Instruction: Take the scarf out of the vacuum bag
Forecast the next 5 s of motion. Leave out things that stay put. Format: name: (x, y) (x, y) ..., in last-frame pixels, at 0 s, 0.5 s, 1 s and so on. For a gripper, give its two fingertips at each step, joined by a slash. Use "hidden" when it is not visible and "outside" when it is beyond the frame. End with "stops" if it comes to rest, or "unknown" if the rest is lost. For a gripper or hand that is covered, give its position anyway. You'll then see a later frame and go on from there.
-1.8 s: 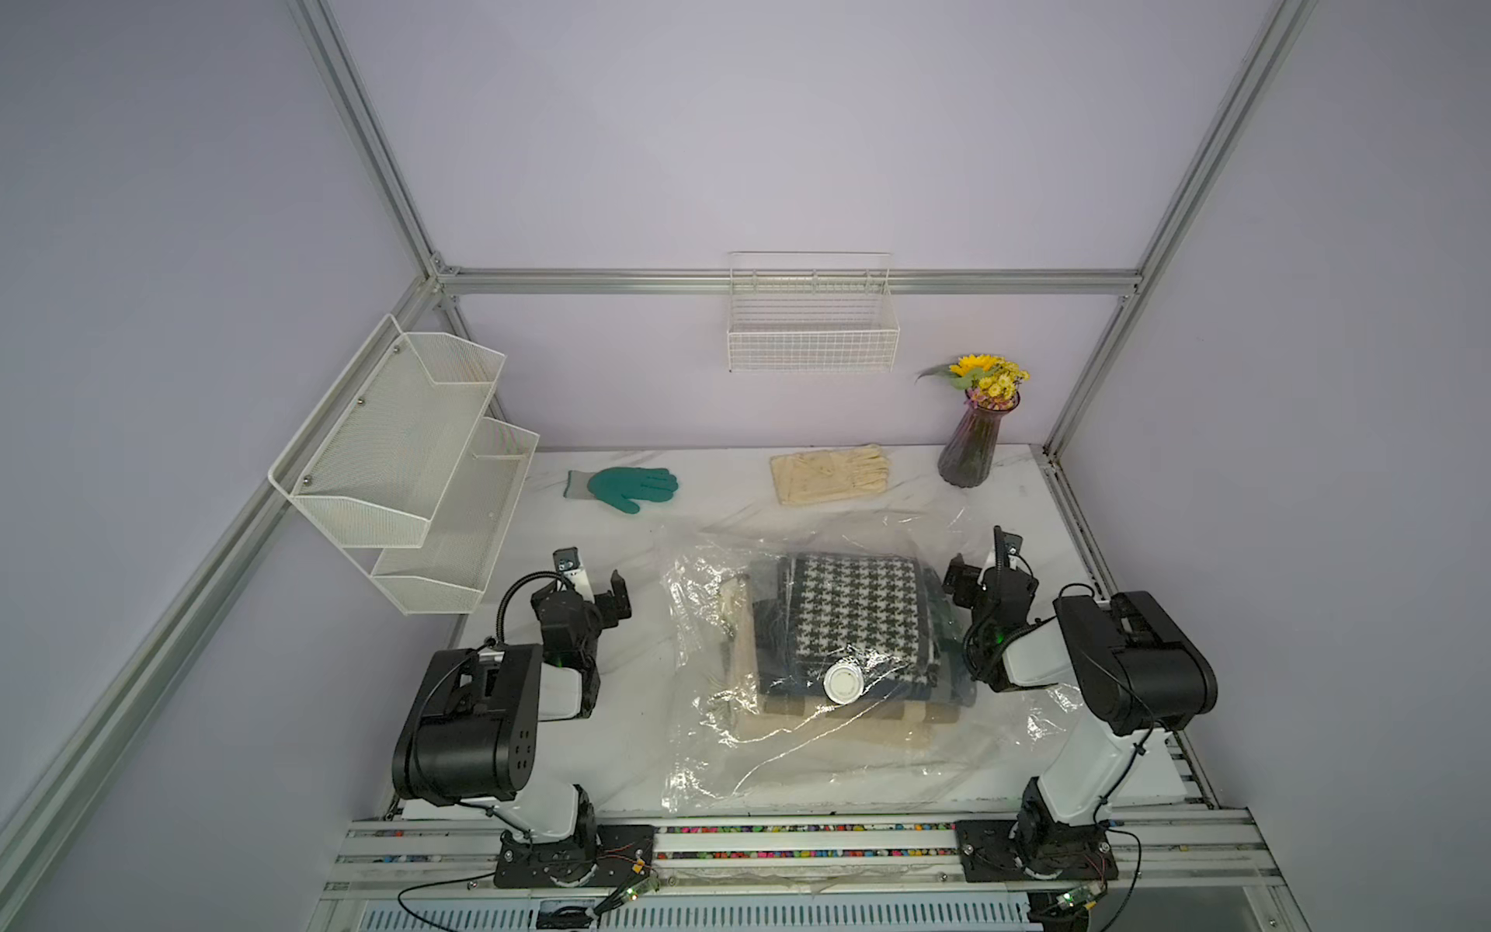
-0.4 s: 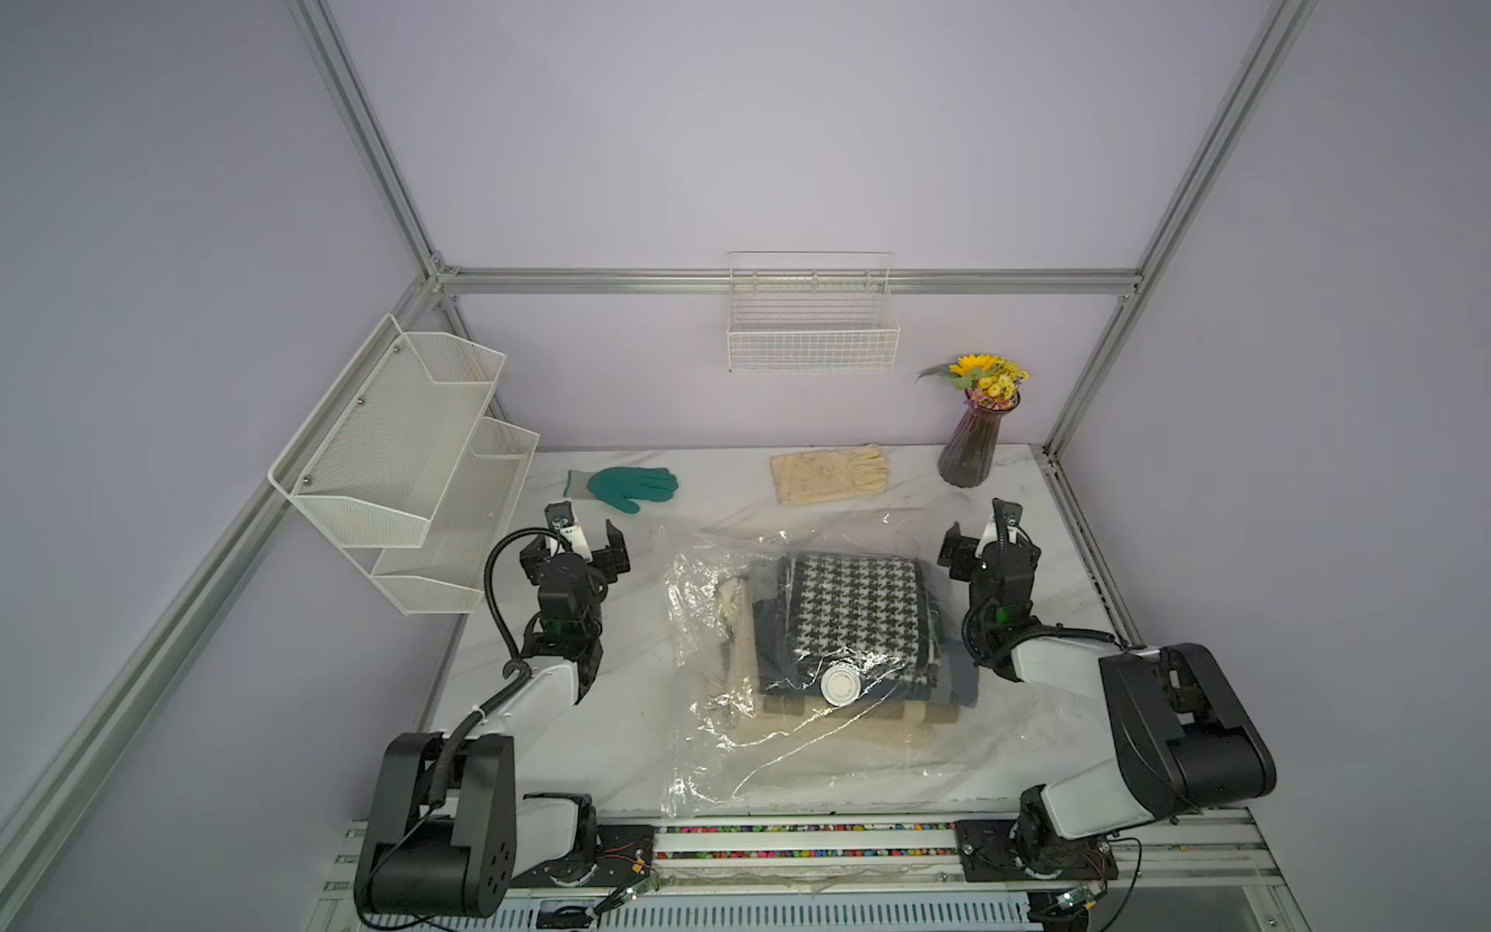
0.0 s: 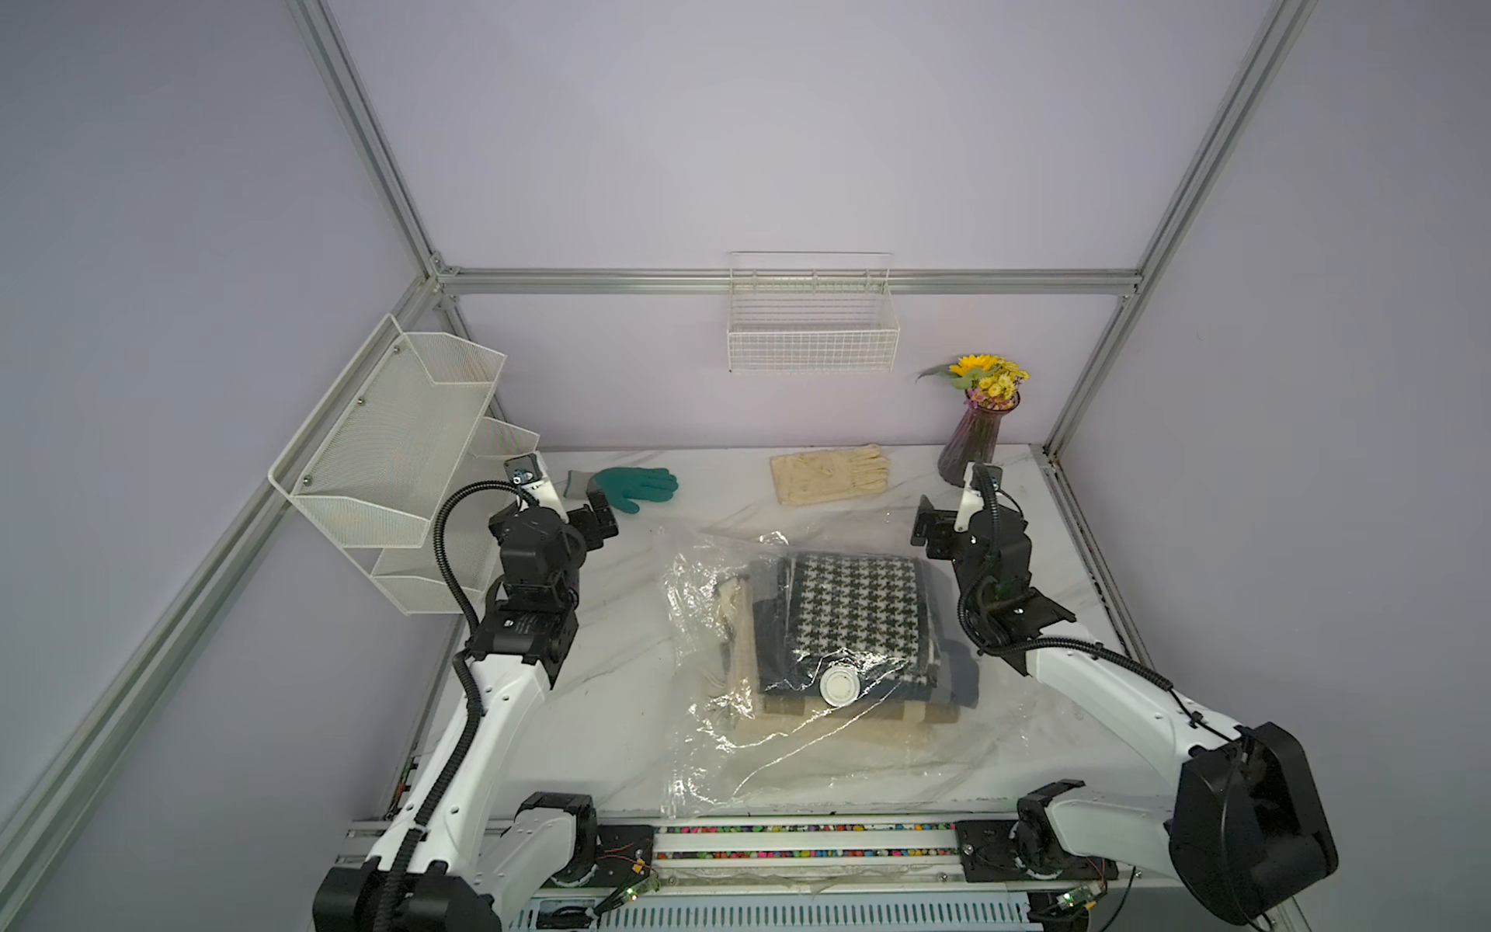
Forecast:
black and white houndstooth scarf: (855, 617) (855, 617) (855, 617) (855, 617) (855, 617) (855, 617) (886, 602) (920, 589) stops
clear plastic vacuum bag: (855, 657) (855, 657) (855, 657) (855, 657) (855, 657) (857, 657) (890, 632) (925, 617) (925, 627) stops
robot's left gripper: (525, 501)/(594, 484) (566, 542)/(630, 529) (584, 589)/(645, 575) (596, 601)/(643, 572) (596, 609)/(633, 572) (593, 610)/(628, 571) (593, 610)/(628, 571) (593, 610)/(628, 571) (593, 610)/(629, 571) (590, 609)/(624, 569) (586, 617)/(617, 573)
robot's right gripper: (924, 498)/(985, 502) (810, 531)/(868, 526) (669, 651)/(727, 623) (628, 694)/(687, 660) (656, 725)/(710, 688) (677, 715)/(729, 682) (754, 647)/(813, 631) (805, 626)/(864, 615) (730, 628)/(790, 601) (726, 655)/(777, 624) (743, 671)/(787, 640)

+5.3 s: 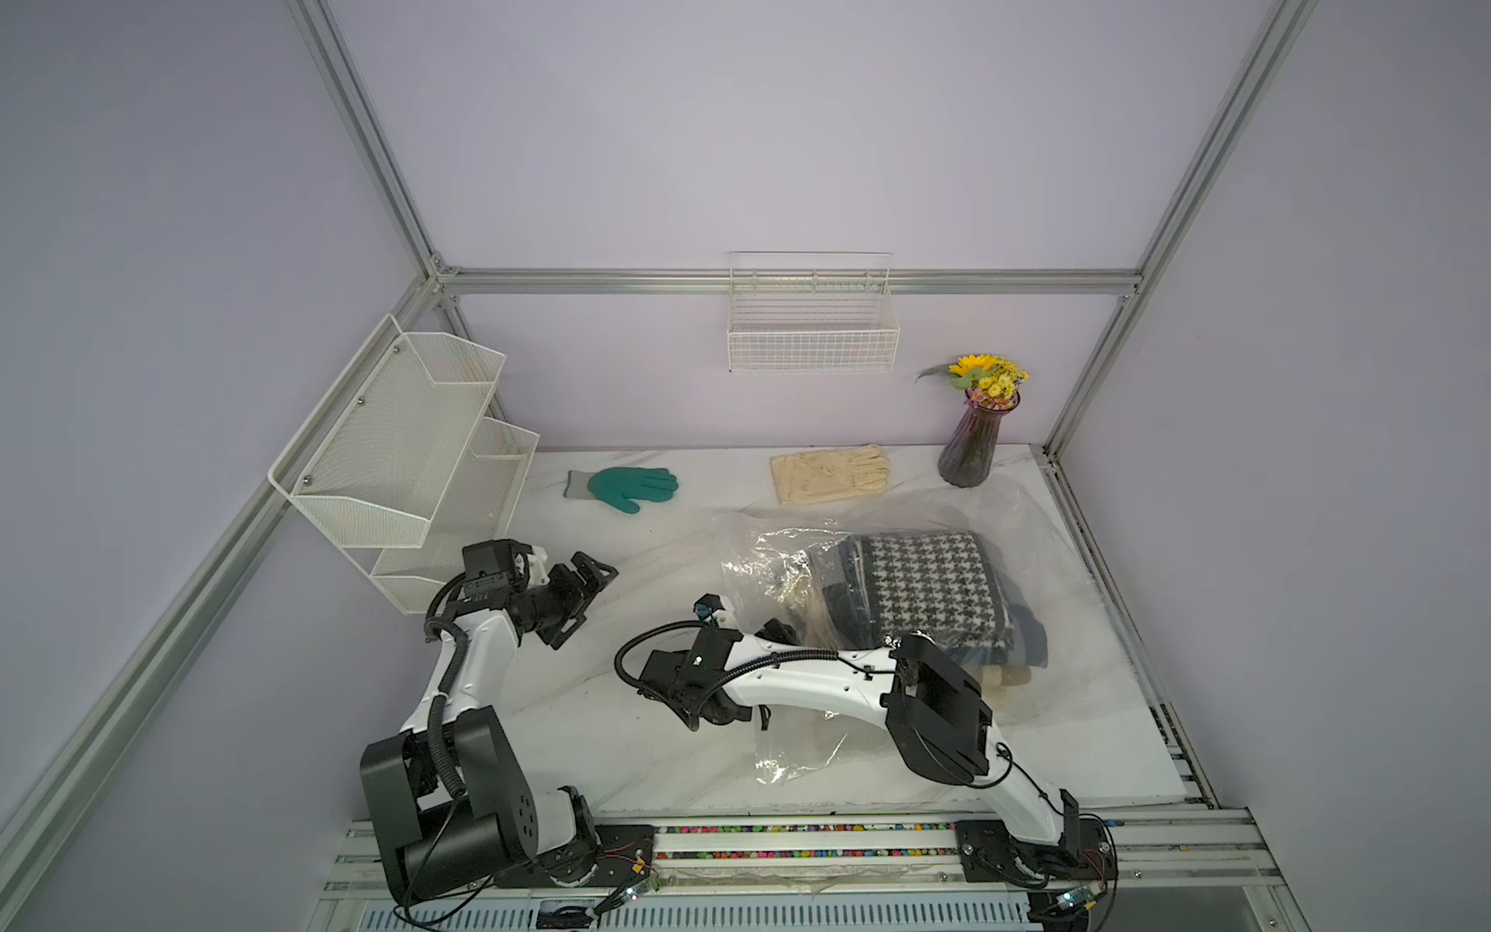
robot's left gripper: (585, 616)/(615, 572) (584, 615)/(615, 571) (584, 613)/(614, 570) (584, 613)/(613, 570) (584, 611)/(613, 568) (625, 588)/(656, 556) (689, 594)/(719, 574) (734, 617)/(760, 604) (773, 610)/(797, 601) (801, 635)/(822, 631) (828, 614)/(848, 607)
robot's right gripper: (753, 661)/(792, 633) (745, 648)/(784, 620) (755, 639)/(789, 616) (770, 655)/(795, 635) (779, 636)/(784, 632) (788, 613)/(794, 609) (799, 611)/(803, 609) (806, 607)/(809, 606) (821, 602)/(824, 600) stops

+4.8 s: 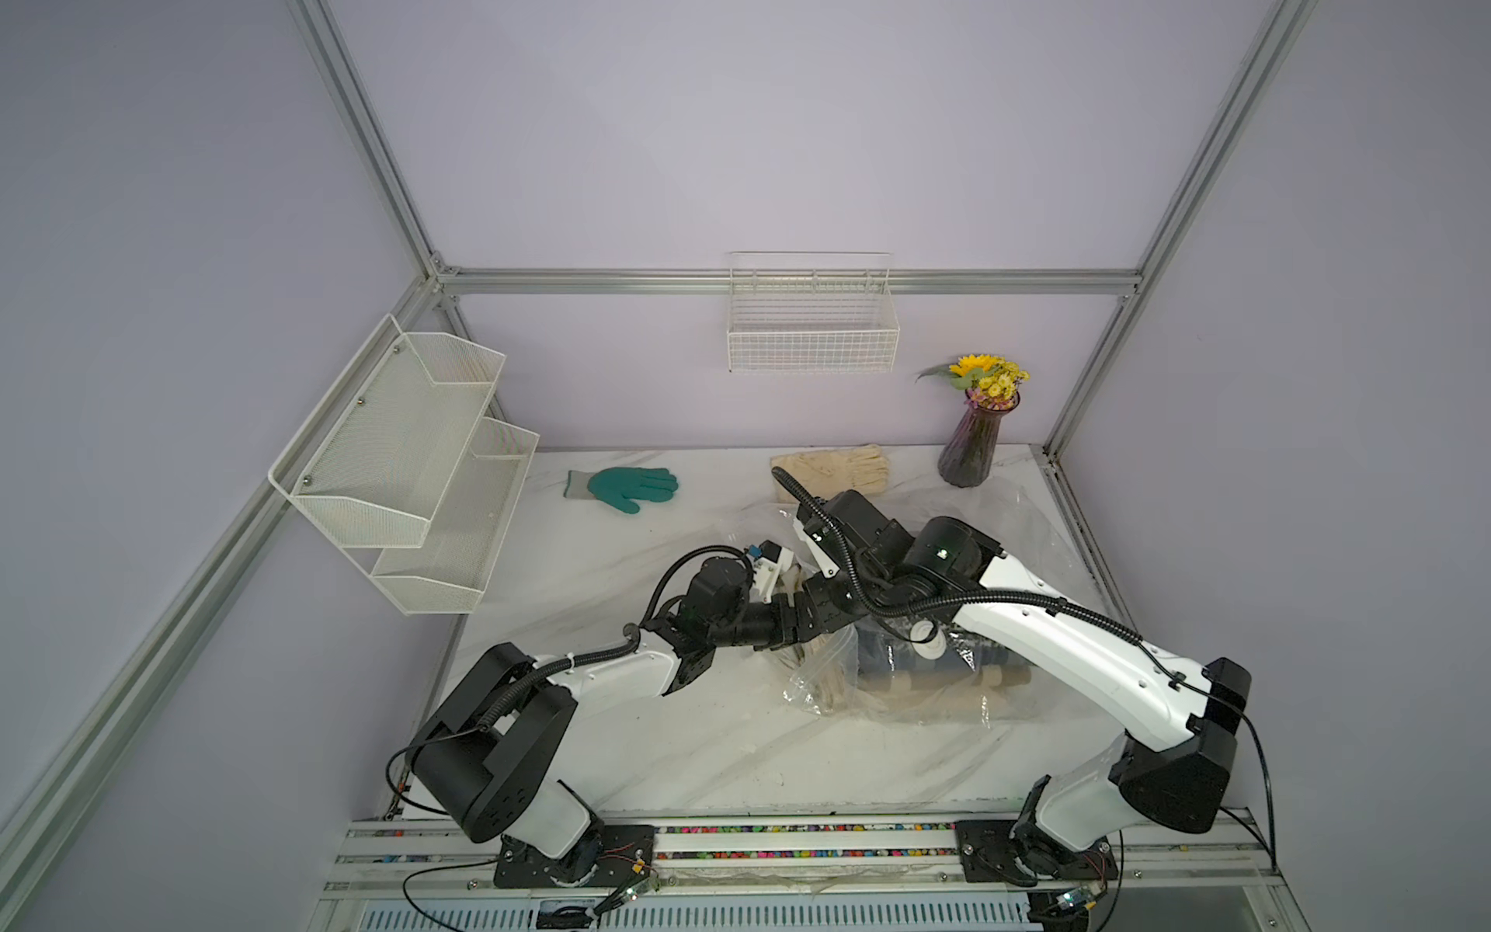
robot's left gripper: (817, 626)/(840, 619) (842, 610)/(858, 600) (855, 603)/(866, 589) (861, 602)/(874, 587) (868, 606)/(884, 590) (860, 618)/(881, 603) (865, 615)/(886, 600) (877, 610)/(896, 597) (892, 604)/(896, 601) (898, 595)/(900, 593) (910, 574)/(912, 572)
robot's right gripper: (816, 600)/(819, 599) (821, 599)/(824, 598) (835, 598)/(838, 597) (835, 598)/(838, 597) (834, 598)/(838, 597) (834, 600)/(837, 598) (834, 599)/(837, 598) (835, 599)/(838, 597) (836, 597)/(839, 596) (838, 589)/(841, 587) (846, 571)/(849, 570)

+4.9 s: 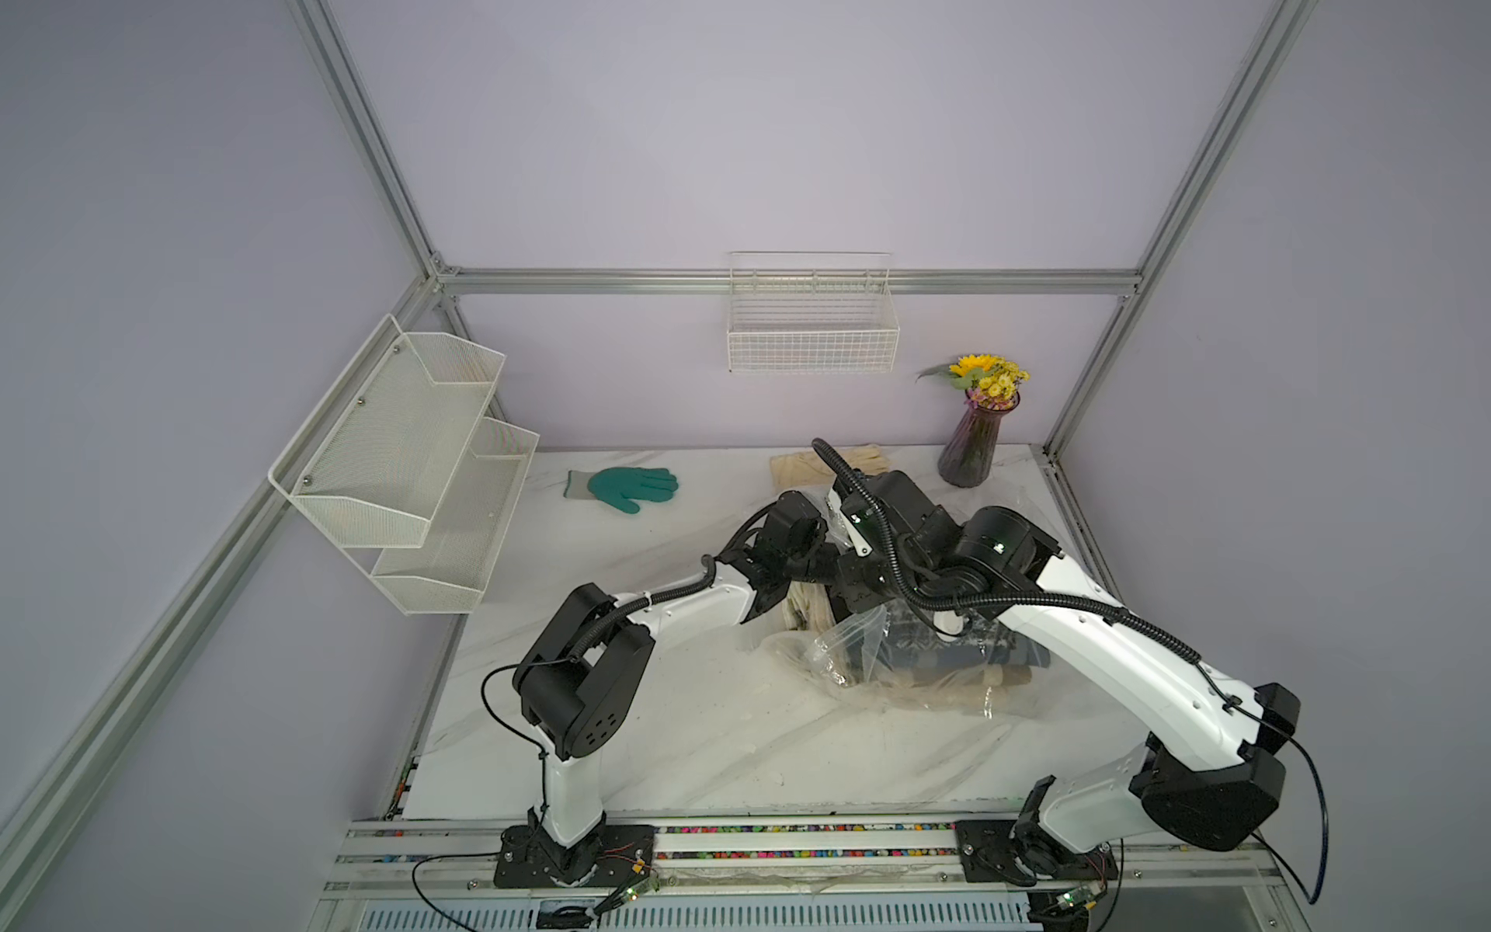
robot's left gripper: (910, 574)/(911, 573) (897, 591)/(913, 580) (867, 591)/(891, 575) (866, 619)/(890, 603) (874, 631)/(898, 615) (882, 634)/(906, 618) (882, 642)/(907, 626) (889, 638)/(915, 623) (895, 624)/(921, 609) (887, 632)/(916, 616) (882, 636)/(912, 619)

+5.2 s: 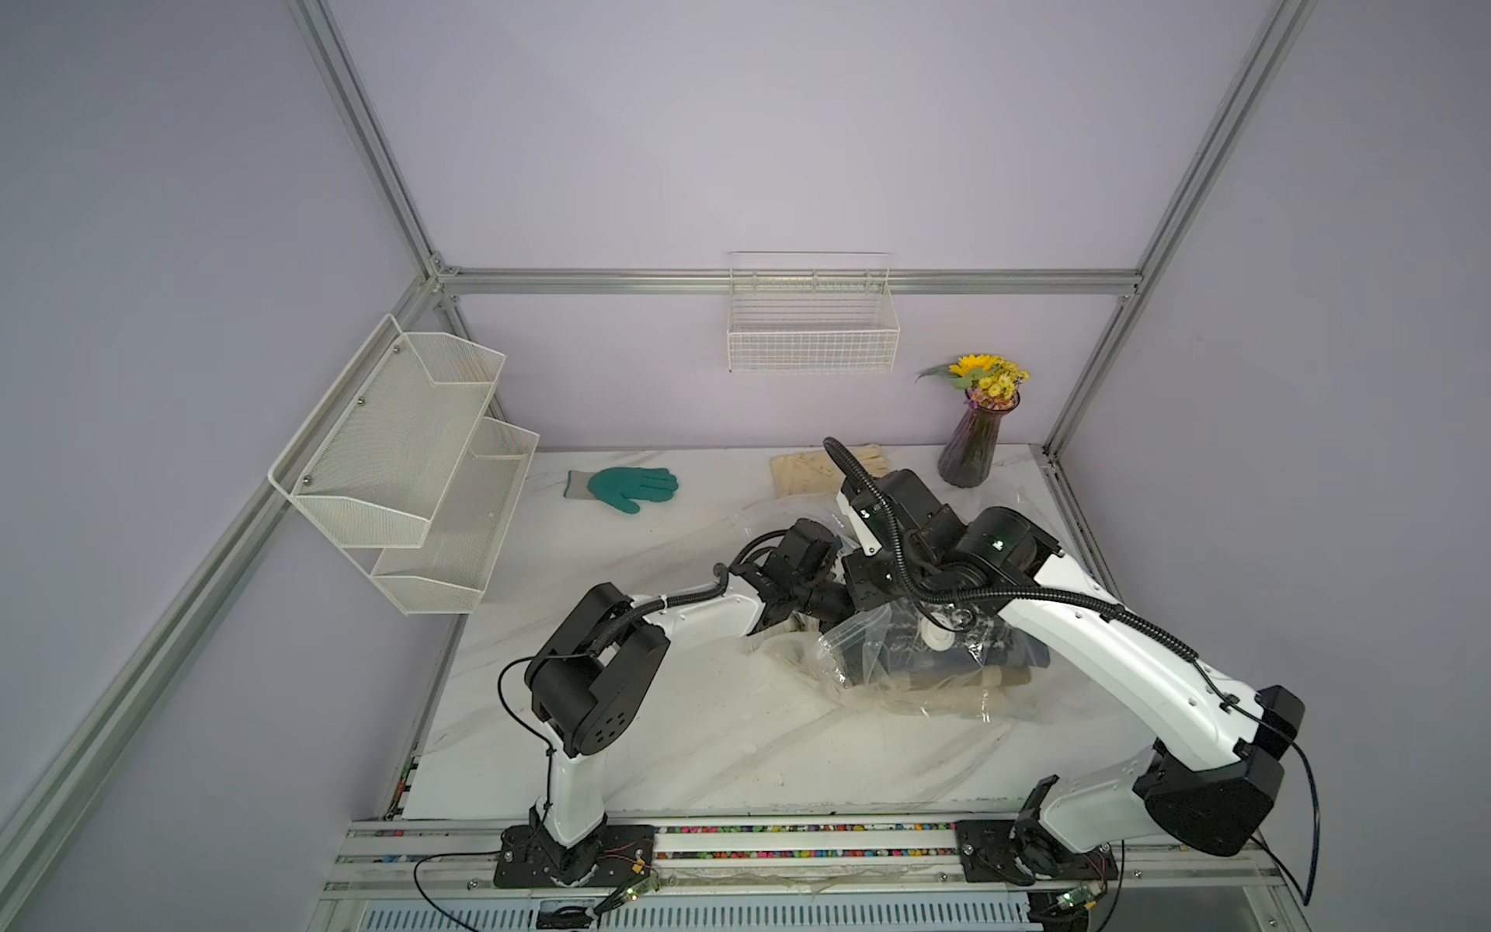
black and white houndstooth scarf: (923, 589) (923, 589) (923, 589) (921, 586) (905, 583) (874, 584) (842, 594) (811, 604) (769, 615) (718, 631) (678, 638)
robot's left gripper: (882, 633)/(912, 616) (896, 616)/(910, 609) (903, 609)/(908, 606) (900, 600)/(905, 598) (872, 594)/(876, 592) (835, 605)/(840, 603) (802, 615)/(808, 614) (767, 629)/(773, 629) (722, 644)/(728, 643) (670, 655)/(677, 654) (627, 651)/(634, 650)

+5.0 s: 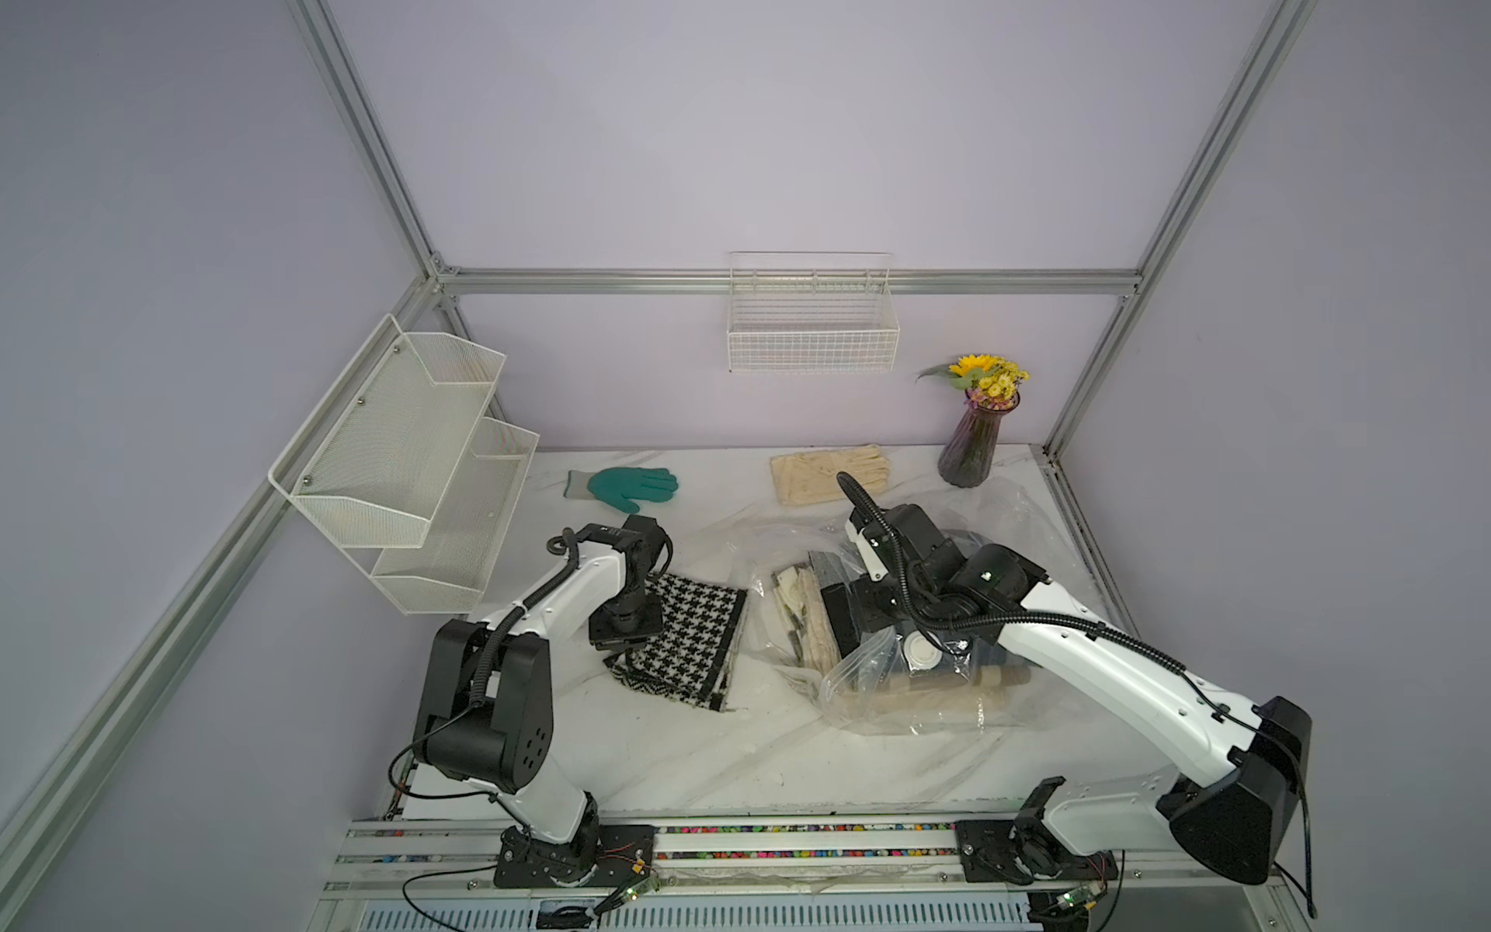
black and white houndstooth scarf: (678, 638) (660, 622) (635, 600) (608, 574) (602, 554) stops
robot's left gripper: (627, 651)/(634, 650) (609, 625)/(616, 623) (588, 595)/(595, 594) (559, 569)/(566, 570) (554, 550)/(561, 550) (562, 548)/(568, 547) (538, 549)/(593, 539) (532, 547)/(589, 538) (593, 542)/(655, 538) (704, 569)/(756, 563) (798, 621)/(840, 613)
robot's right gripper: (858, 596)/(861, 595) (859, 601)/(861, 601) (861, 600)/(863, 599) (861, 600)/(864, 599) (862, 600)/(864, 599) (862, 600)/(864, 599) (862, 600)/(864, 599) (862, 600)/(864, 599) (858, 598)/(860, 598) (858, 619)/(861, 619) (873, 632)/(876, 632)

